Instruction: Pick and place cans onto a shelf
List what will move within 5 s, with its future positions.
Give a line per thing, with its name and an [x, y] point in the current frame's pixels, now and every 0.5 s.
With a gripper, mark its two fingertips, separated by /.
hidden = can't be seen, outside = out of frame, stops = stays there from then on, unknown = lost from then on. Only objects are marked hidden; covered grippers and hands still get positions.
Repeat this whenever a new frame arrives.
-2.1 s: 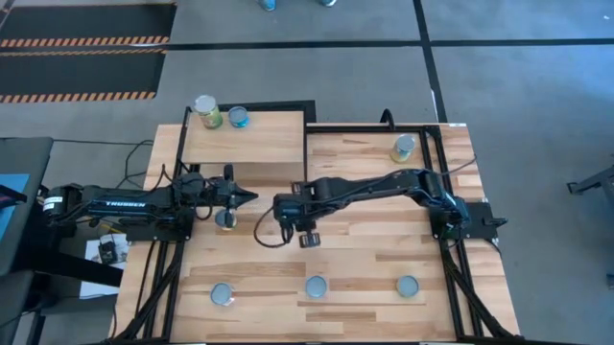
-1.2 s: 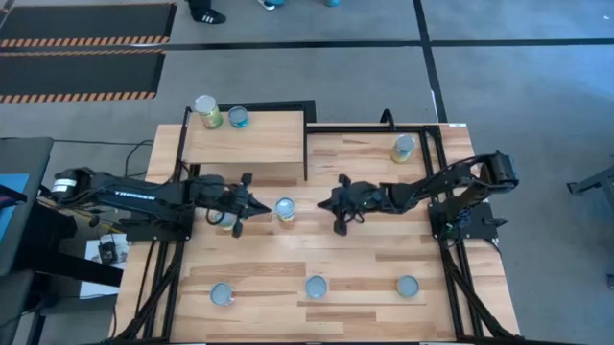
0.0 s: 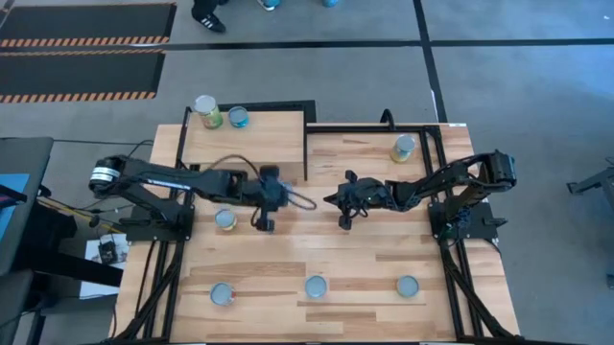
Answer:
green-labelled can: [283, 193] [271, 126] [266, 115] [263, 110] stops
robot's left gripper: [286, 200]/[286, 200] [273, 128]/[273, 128] [268, 115]/[268, 115] [266, 110]/[266, 110] [267, 109]/[268, 111] [267, 108]/[269, 111] [267, 107]/[269, 110] [265, 99]/[267, 102] [277, 134]/[277, 135] [273, 180]/[273, 180] [263, 182]/[263, 182]
robot's right gripper: [324, 200]/[324, 199] [324, 200]/[324, 199] [324, 200]/[324, 199] [324, 200]/[324, 199] [324, 200]/[324, 199] [324, 200]/[324, 199] [324, 200]/[324, 199] [324, 200]/[324, 199] [322, 198]/[322, 198] [330, 199]/[330, 198] [355, 191]/[355, 190]

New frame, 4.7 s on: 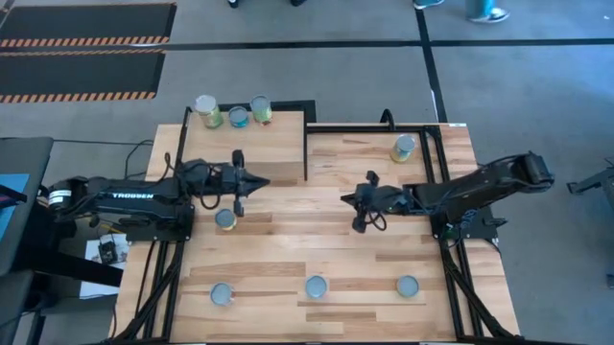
robot's left gripper: [270, 182]/[270, 182] [256, 180]/[256, 180] [253, 175]/[253, 175] [252, 182]/[252, 183] [258, 188]/[258, 188] [260, 189]/[260, 189] [260, 191]/[260, 191] [261, 197]/[261, 197] [248, 194]/[248, 195] [242, 211]/[242, 212] [227, 218]/[232, 224]
robot's right gripper: [341, 199]/[341, 198] [362, 180]/[363, 180] [379, 164]/[382, 161] [374, 176]/[377, 173] [340, 207]/[340, 206] [333, 239]/[333, 238] [324, 277]/[324, 271] [323, 236]/[323, 236] [332, 195]/[332, 195] [336, 182]/[336, 181] [337, 178]/[337, 178]

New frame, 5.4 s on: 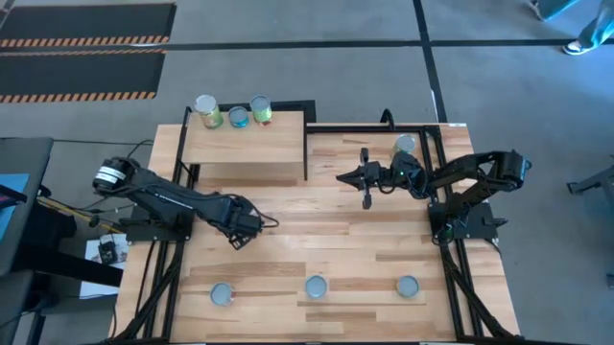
orange-labelled can: hidden [278, 202] [286, 141] [288, 113] [287, 112] [287, 112] [287, 112] [287, 112] hidden [287, 112] [287, 112]
robot's left gripper: [229, 221]/[232, 224] [276, 205]/[276, 205] [287, 133]/[287, 133] [290, 116]/[290, 116] [293, 117]/[293, 117] [291, 117]/[291, 117] [288, 113]/[290, 117] [291, 106]/[293, 111] [316, 126]/[316, 127] [322, 150]/[322, 150] [297, 171]/[297, 171]

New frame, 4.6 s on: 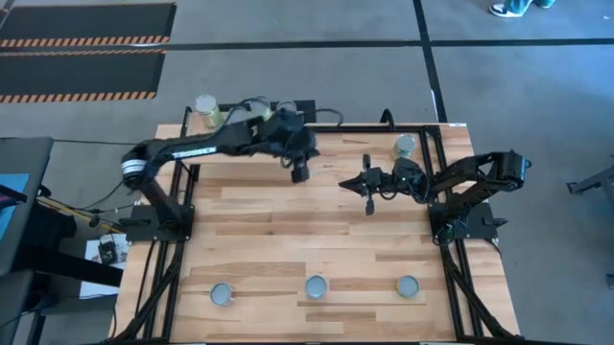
robot's left gripper: [318, 153]/[318, 153] [293, 174]/[293, 174] [283, 181]/[283, 181] [283, 180]/[283, 180] [282, 181]/[282, 181] [283, 187]/[283, 187] [283, 193]/[283, 193] stops
robot's right gripper: [339, 185]/[339, 185] [341, 183]/[341, 183] [340, 185]/[340, 185] [337, 195]/[337, 194] [332, 185]/[332, 185] [322, 200]/[322, 199] [342, 242]/[342, 241] [370, 273]/[371, 268] [399, 290]/[403, 280] [400, 298]/[404, 290] [385, 284]/[385, 284]

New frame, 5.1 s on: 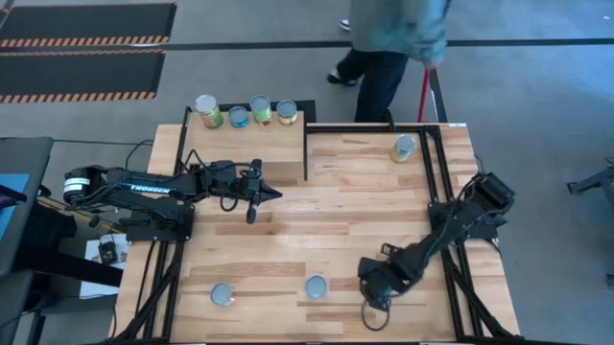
short yellow-green can: hidden hidden hidden hidden [319, 237] [319, 237] [319, 236] [310, 227] [282, 189] [247, 146] [239, 138]
robot's left gripper: [282, 195]/[282, 195] [282, 200]/[282, 200] [282, 210]/[282, 210] [283, 219]/[283, 219] [304, 238]/[304, 238] [316, 246]/[315, 252] [318, 241]/[317, 246] [315, 237]/[315, 237] [279, 191]/[279, 191] [248, 145]/[248, 145] [245, 138]/[245, 138]
robot's right gripper: [379, 281]/[379, 280] [336, 238]/[336, 237] [321, 231]/[320, 227] [324, 238]/[323, 234] [330, 225]/[330, 225] [336, 227]/[336, 227] stops

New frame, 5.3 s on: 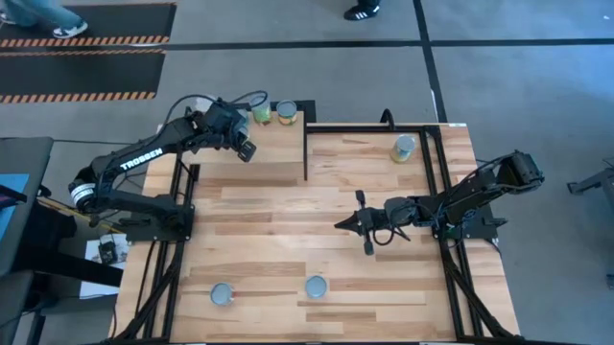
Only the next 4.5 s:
red-labelled can: [222, 294] [222, 294] [222, 294] hidden hidden hidden hidden [280, 193] [283, 161] [285, 136]
robot's left gripper: [246, 137]/[246, 137] [246, 138]/[248, 140] [267, 178]/[267, 178] [264, 252]/[264, 252] [232, 287]/[233, 289] [225, 296]/[231, 303] [237, 288]/[237, 288] [278, 200]/[278, 200] [279, 147]/[279, 147] [283, 140]/[283, 140]
robot's right gripper: [335, 227]/[335, 226] [335, 227]/[335, 226] [329, 221]/[329, 221] [329, 211]/[329, 210] [329, 214]/[329, 214] [329, 213]/[329, 213] [329, 213]/[329, 213] [329, 210]/[329, 209] stops

